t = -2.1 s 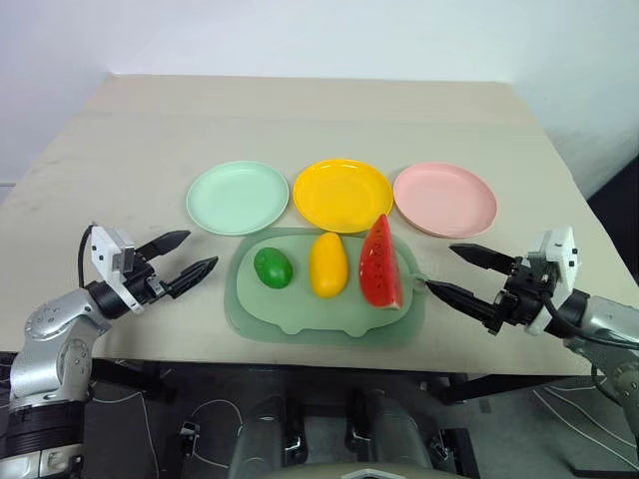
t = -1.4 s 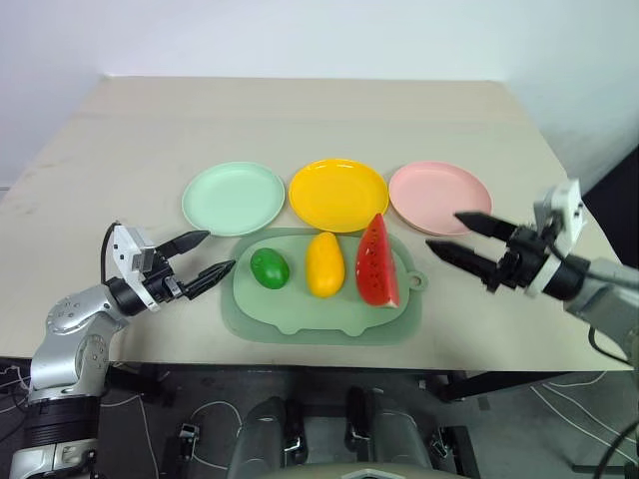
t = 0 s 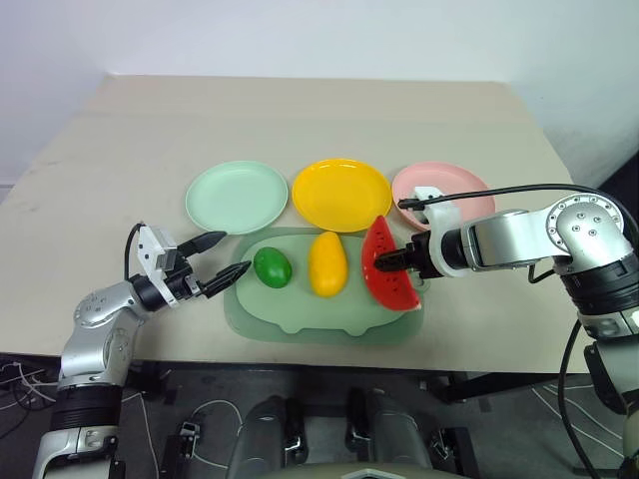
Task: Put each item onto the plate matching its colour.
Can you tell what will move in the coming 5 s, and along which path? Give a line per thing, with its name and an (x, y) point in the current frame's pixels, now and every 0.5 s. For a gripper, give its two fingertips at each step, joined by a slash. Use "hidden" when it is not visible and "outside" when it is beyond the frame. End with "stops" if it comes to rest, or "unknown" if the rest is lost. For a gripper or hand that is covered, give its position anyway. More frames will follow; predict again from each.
red watermelon slice: (386, 267) (414, 222) (432, 189) (437, 184) (432, 182) (430, 181) stops
yellow mango: (326, 264) (326, 264) (324, 264) (321, 264) (321, 264) (321, 264) (319, 265) (317, 265) (319, 243) (329, 203) (334, 175)
green lime: (272, 267) (272, 267) (269, 268) (265, 269) (265, 269) (265, 269) (263, 270) stops
left gripper: (228, 233)/(252, 261) (225, 232)/(250, 261) (222, 234)/(248, 263) (219, 237)/(245, 267) (211, 233)/(238, 261) (212, 227)/(239, 256) (216, 230)/(242, 263) (221, 233)/(244, 269) (224, 232)/(247, 270) (228, 232)/(249, 271) (232, 231)/(251, 271)
right gripper: (379, 263)/(373, 263) (405, 221)/(401, 220) (424, 191)/(420, 190) (429, 190)/(425, 189) (439, 154)/(405, 179) (376, 228)/(350, 249) (342, 249)/(323, 263) (311, 260)/(302, 267) (310, 244)/(302, 249) (319, 205)/(313, 208) (325, 177)/(319, 180)

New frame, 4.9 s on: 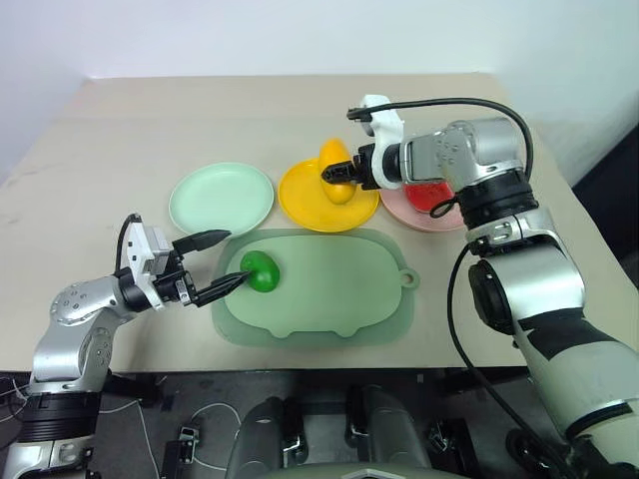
red watermelon slice: (426, 180) (423, 180) (423, 180) (426, 181) (430, 182) (432, 183) (435, 183) (439, 184) stops
yellow mango: (336, 172) (324, 191) (324, 191) (327, 191) (330, 191) (333, 190) (336, 190) (340, 190) stops
green lime: (260, 271) (257, 271) (257, 271) (259, 271) (263, 270) (265, 269) (268, 269) (270, 269) (274, 272) (275, 245) (243, 189)
left gripper: (232, 232)/(251, 271) (234, 231)/(253, 270) (227, 236)/(249, 273) (221, 236)/(244, 271) (218, 235)/(245, 266) (232, 239)/(250, 271) (255, 244)/(258, 281) (279, 249)/(266, 291) (284, 258)/(272, 292) (281, 231)/(278, 263) (241, 180)/(258, 199)
right gripper: (327, 174)/(321, 176) (316, 192)/(309, 196) (321, 147)/(310, 152) (352, 182)/(325, 208) (369, 206)/(345, 243) (368, 214)/(345, 258) (369, 213)/(346, 258) (370, 213)/(346, 258) (371, 206)/(346, 252) (370, 205)/(346, 250) (365, 212)/(342, 253)

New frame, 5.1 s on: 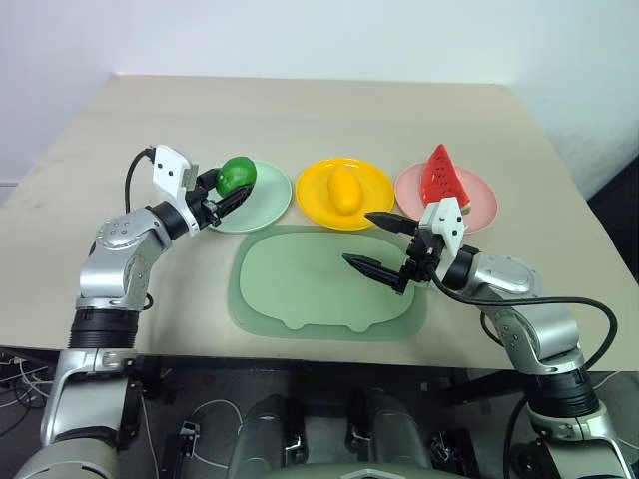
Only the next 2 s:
green lime: (236, 177) (236, 187) (247, 187) (255, 191) (257, 192)
left gripper: (232, 170)/(253, 185) (229, 180)/(250, 192) (213, 178)/(254, 196) (203, 191)/(237, 211) (206, 212)/(237, 237)

